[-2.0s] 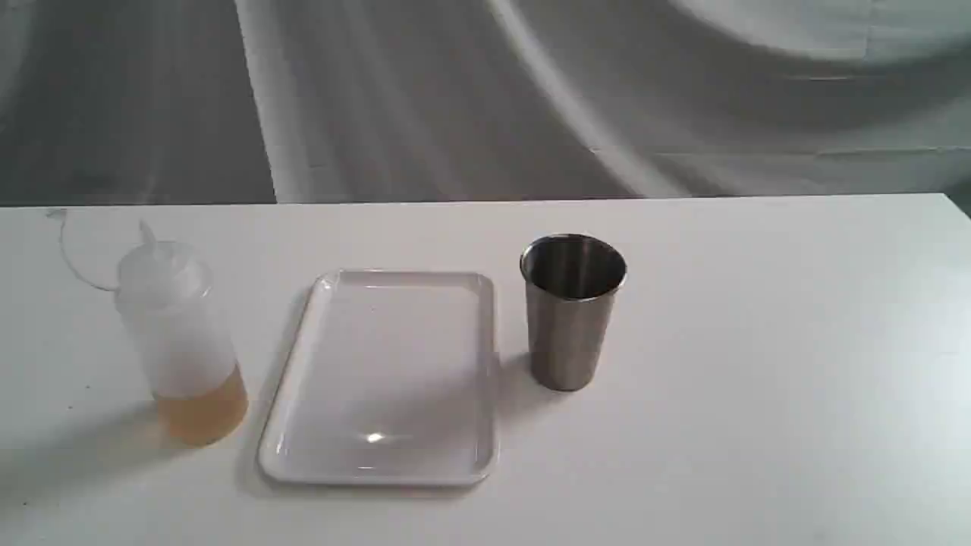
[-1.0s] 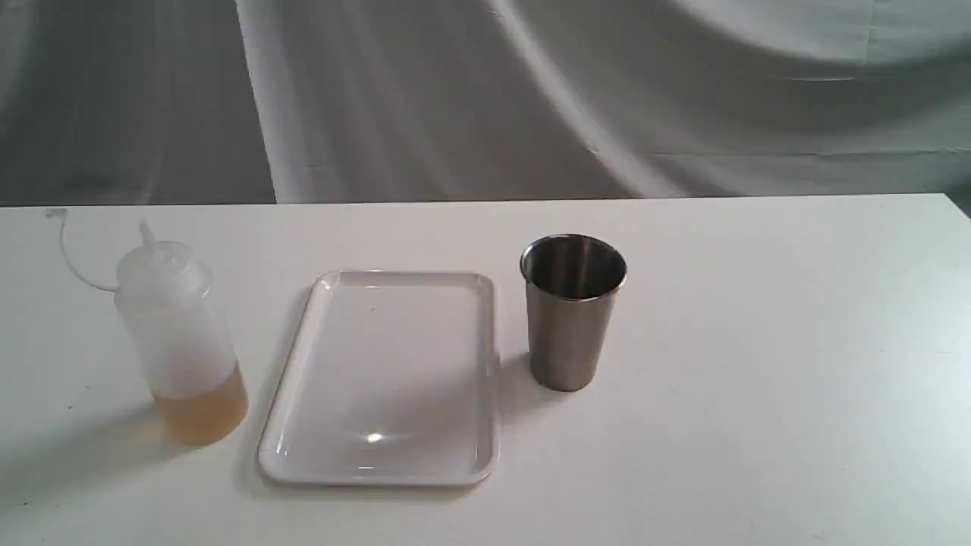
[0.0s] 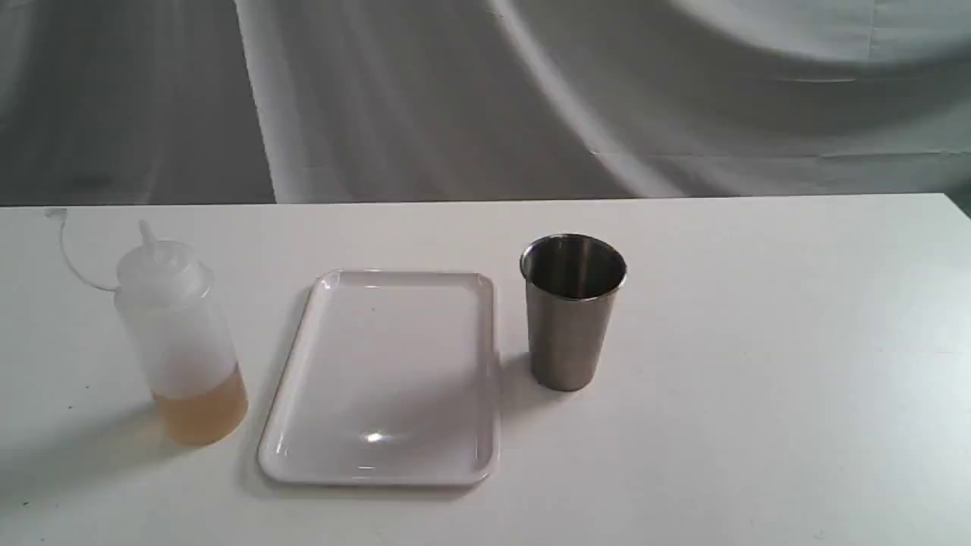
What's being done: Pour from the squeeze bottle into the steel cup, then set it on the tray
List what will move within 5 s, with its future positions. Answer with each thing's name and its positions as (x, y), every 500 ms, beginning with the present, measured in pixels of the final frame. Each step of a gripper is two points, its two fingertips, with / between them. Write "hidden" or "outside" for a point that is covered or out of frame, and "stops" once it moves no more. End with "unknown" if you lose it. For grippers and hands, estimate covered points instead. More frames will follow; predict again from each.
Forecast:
robot's right gripper: outside outside outside outside outside (384, 117)/(384, 117) (290, 252)/(290, 252) (246, 254)/(246, 254) (265, 294)/(265, 294) (246, 349)/(248, 348) (181, 390)/(283, 317)

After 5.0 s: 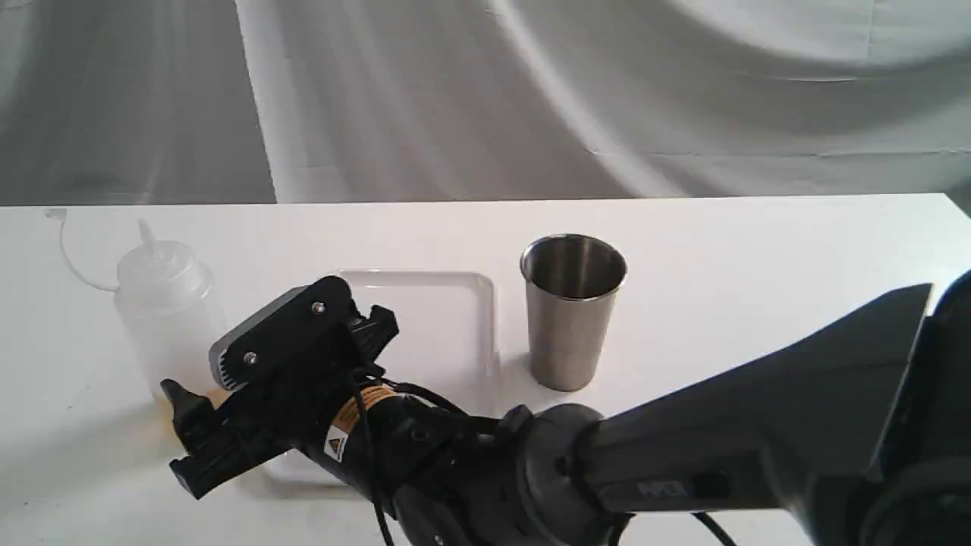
robot's right gripper: (181, 390)/(283, 317) (214, 384)/(320, 316) (185, 389)/(287, 314) (174, 399)/(278, 319) (160, 396)/(265, 322) (157, 405)/(261, 332) (137, 396)/(242, 322) (125, 395)/(229, 322) (129, 403)/(233, 330) (130, 399)/(222, 325) (138, 386)/(208, 328)

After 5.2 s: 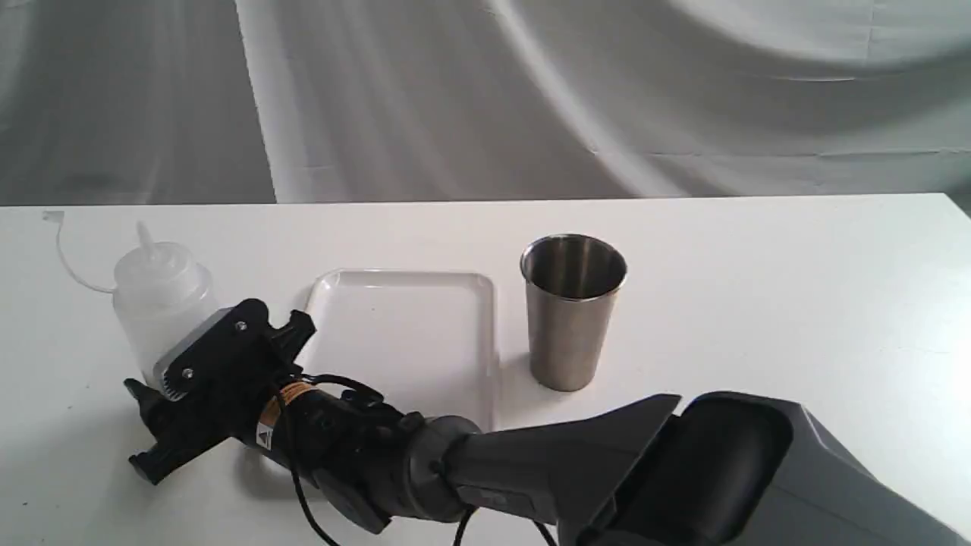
translucent squeeze bottle with amber liquid: (177, 341) (166, 322) (127, 227) (162, 128) (255, 56) (382, 26) (561, 60) (726, 97) (798, 147) (796, 196) (783, 240)
robot's right gripper: (140, 384)/(206, 329) (138, 377)/(204, 320) (97, 289)/(170, 231) (34, 109)/(131, 54) outside outside (504, 46)/outside (650, 145)/(739, 75) (754, 199)/(841, 128) (776, 275)/(841, 203) (775, 291)/(829, 217)

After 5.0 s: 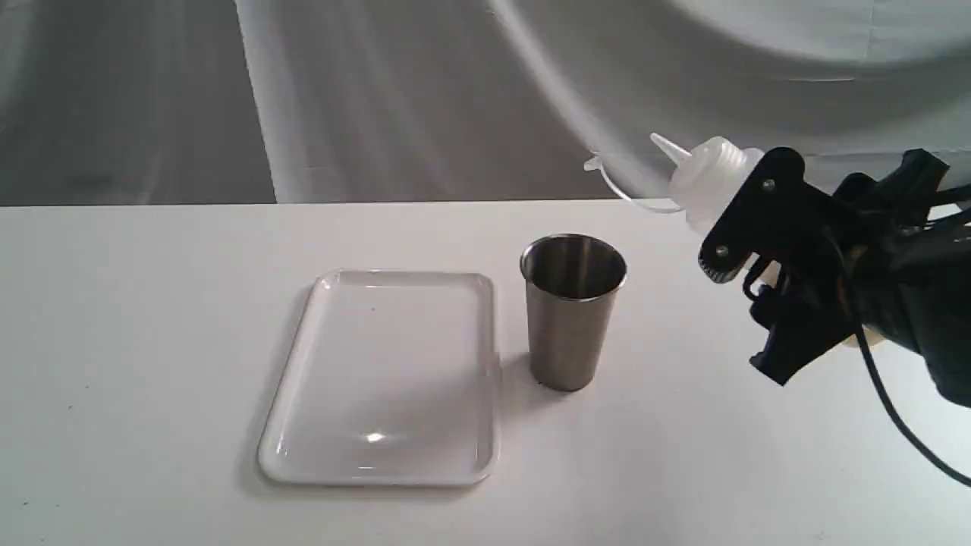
translucent squeeze bottle with amber liquid: (783, 240) (799, 238) (790, 238) (798, 208) (802, 169) (806, 130) (790, 182) (778, 186) (769, 164) (766, 165) (767, 175)
robot's right gripper: (775, 291)/(829, 217) (819, 277)/(876, 201) (795, 294)/(858, 226) (761, 240)/(841, 188) (736, 234)/(826, 208) (755, 184)/(845, 139) (774, 228)/(831, 155) (782, 233)/(829, 158) (787, 212)/(816, 130) (786, 213)/(810, 129) (797, 214)/(795, 129)

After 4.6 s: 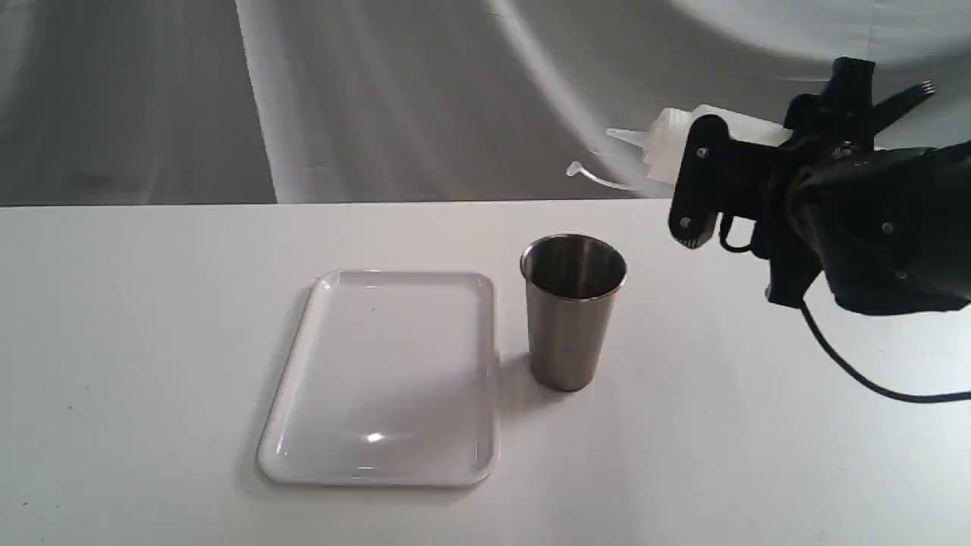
translucent squeeze bottle with amber liquid: (766, 165) (768, 177) (761, 183) (758, 185) (753, 184) (754, 159) (752, 148) (748, 144) (744, 135) (746, 126) (761, 115)
robot's right gripper: (785, 213)/(810, 129) (798, 214)/(793, 130) (796, 215)/(780, 133) (795, 215)/(773, 135) (788, 215)/(764, 136) (793, 167)/(761, 89) (791, 165)/(756, 89) (785, 167)/(754, 89) (765, 171)/(772, 85) (740, 173)/(804, 107) (712, 151)/(802, 140)

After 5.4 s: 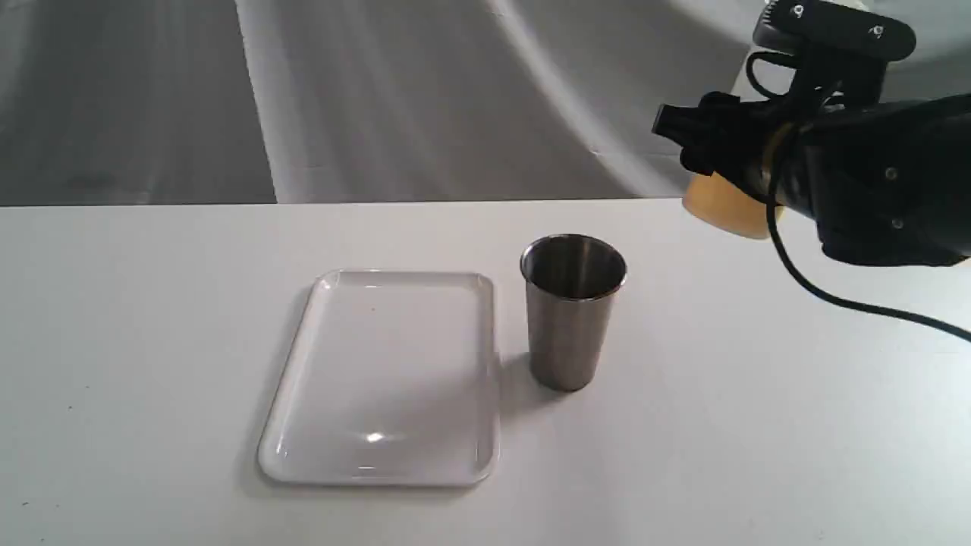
translucent squeeze bottle with amber liquid: (775, 106) (765, 58) (702, 38) (565, 41) (497, 94) (432, 169) (387, 230) (358, 265) (357, 294) (370, 322) (375, 326)
robot's right gripper: (708, 129)/(793, 153) (702, 65)/(798, 69) (631, 13)/outside outside (426, 111)/(512, 85) (336, 218)/(417, 176) (318, 284)/(391, 231) (300, 316)/(367, 261) (310, 350)/(372, 297) (323, 370)/(383, 319) (330, 367)/(391, 320)

